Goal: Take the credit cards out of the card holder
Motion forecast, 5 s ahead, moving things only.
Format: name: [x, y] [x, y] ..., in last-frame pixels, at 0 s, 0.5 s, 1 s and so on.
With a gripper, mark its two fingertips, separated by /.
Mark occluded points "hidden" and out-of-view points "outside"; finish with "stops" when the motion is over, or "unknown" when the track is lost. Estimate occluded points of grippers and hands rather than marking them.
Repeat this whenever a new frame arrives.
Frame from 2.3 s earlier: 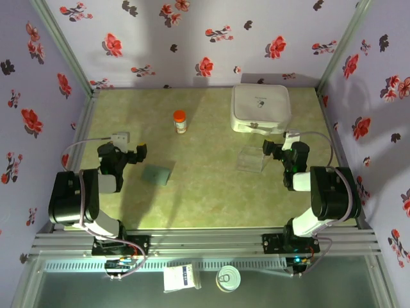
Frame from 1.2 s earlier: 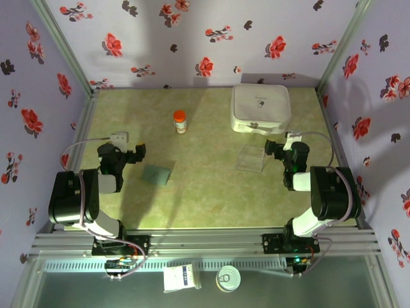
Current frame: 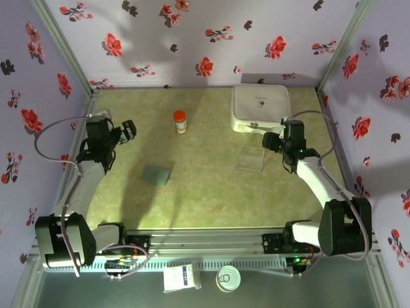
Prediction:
clear plastic tray: [250, 159] [250, 159] [250, 159] [250, 157] [234, 146] [215, 137] [210, 135] stops
green card holder: [156, 175] [156, 175] [156, 175] [156, 175] [156, 175] [156, 175] [156, 175] [156, 175] [156, 175] [158, 178] [164, 193]
robot's left gripper: [107, 133]/[129, 125] [114, 143]/[136, 135] [112, 149]/[135, 142] [112, 149]/[134, 142] [112, 149]/[134, 142] [113, 149]/[135, 142] [115, 151]/[136, 143] [122, 153]/[143, 146] [155, 154]/[175, 150] [157, 165]/[176, 161] [158, 185]/[178, 183]
robot's right gripper: [268, 138]/[283, 141] [263, 154]/[269, 156] [260, 162]/[265, 163] [261, 160]/[263, 161] [250, 151]/[251, 151] [223, 136]/[224, 136] [220, 136]/[221, 136] [218, 137]/[222, 137] [218, 135]/[229, 135] [222, 138]/[235, 139] [224, 139]/[236, 140]

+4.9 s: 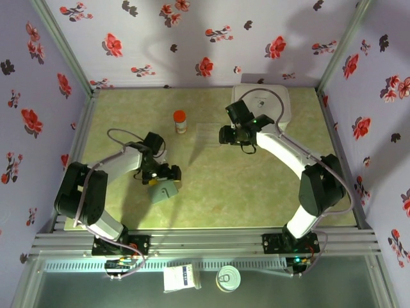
green card holder: [163, 191] [170, 200] [174, 191] [196, 172] [201, 168] [203, 169] stops
robot's left gripper: [157, 182]/[178, 180] [161, 195]/[183, 197] [167, 187]/[185, 190] [191, 165]/[208, 166] [198, 169]/[215, 169] [195, 170]/[208, 169] [185, 166]/[187, 165] [183, 165]/[183, 165] [185, 164]/[185, 164] [195, 164]/[195, 164] [200, 167]/[200, 167]
robot's right gripper: [224, 138]/[236, 139] [224, 139]/[237, 140] [225, 140]/[238, 140] [235, 143]/[248, 144] [235, 145]/[249, 146] [225, 152]/[235, 152] [207, 162]/[215, 162] [203, 167]/[211, 167] [205, 169]/[210, 168] [208, 168]/[209, 168] [210, 167]/[211, 167]

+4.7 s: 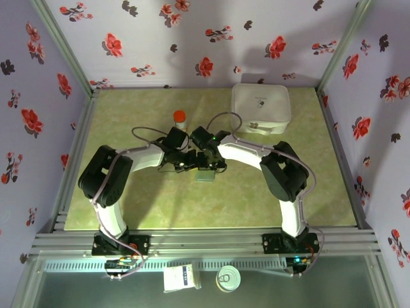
robot's left gripper: [199, 166]/[199, 166] [200, 167]/[200, 167] [200, 167]/[200, 167] [199, 167]/[203, 165] [197, 163]/[202, 161] [194, 163]/[200, 161] [193, 162]/[198, 160] [185, 160]/[192, 157] [182, 160]/[188, 158] [182, 159]/[188, 157] [190, 168]/[191, 168]
robot's right gripper: [208, 168]/[209, 168] [211, 167]/[212, 167] [221, 166]/[222, 166] [220, 167]/[224, 167] [216, 167]/[219, 167] [216, 168]/[219, 169] [216, 168]/[217, 169] [219, 164]/[220, 164] [216, 160]/[217, 160] [209, 158]/[210, 158] [219, 160]/[220, 160]

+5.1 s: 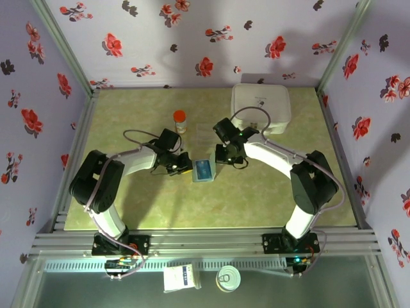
robot's right gripper: [223, 161]/[223, 161] [229, 166]/[230, 166] [229, 169]/[229, 169] [231, 168]/[232, 168] [239, 168]/[245, 167] [232, 160]/[241, 159] [205, 159]/[215, 161] [201, 165]/[207, 167] [202, 167]/[206, 169] [202, 168]/[207, 170] [203, 165]/[209, 167]

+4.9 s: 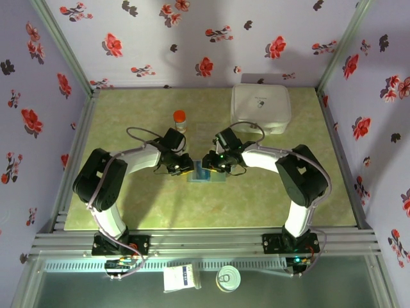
blue credit card: [202, 171] [202, 171] [203, 171] [203, 170] [203, 169] [206, 167] [213, 165] [211, 153] [210, 141] [209, 132] [209, 137]
robot's left gripper: [190, 171]/[193, 170] [197, 166]/[197, 166] [196, 170]/[196, 170] [196, 170]/[196, 170] [196, 170]/[196, 170] [195, 170]/[195, 170] [195, 169]/[196, 169] [188, 158]/[189, 158] [175, 160]/[177, 160] [171, 162]/[173, 161] [170, 162]/[171, 162]
robot's right gripper: [204, 166]/[209, 168] [207, 165]/[212, 167] [208, 168]/[213, 169] [206, 169]/[210, 170] [206, 168]/[208, 168] [209, 167]/[210, 167] [216, 163]/[216, 163] [220, 150]/[221, 150] [214, 135]/[214, 135] [210, 129]/[210, 129] [209, 137]/[209, 137]

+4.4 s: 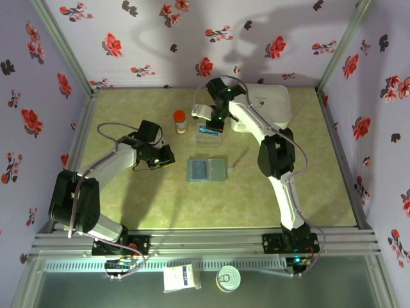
blue credit card: [209, 131] [209, 136] [209, 140] [209, 145] stops
robot's left gripper: [172, 162]/[173, 162] [170, 162]/[172, 161] [170, 164]/[171, 163] [173, 163]/[174, 163] [185, 166]/[186, 165] [190, 168]/[190, 168] [189, 170]/[189, 170] stops
robot's right gripper: [209, 129]/[209, 128] [210, 137]/[210, 136] [209, 143]/[209, 143] [210, 138]/[211, 134] [210, 149]/[214, 146] [210, 160]/[216, 161] [199, 163]/[206, 165] [196, 164]/[202, 166] [197, 167]/[202, 169] [200, 168]/[205, 169] [204, 168]/[208, 169]

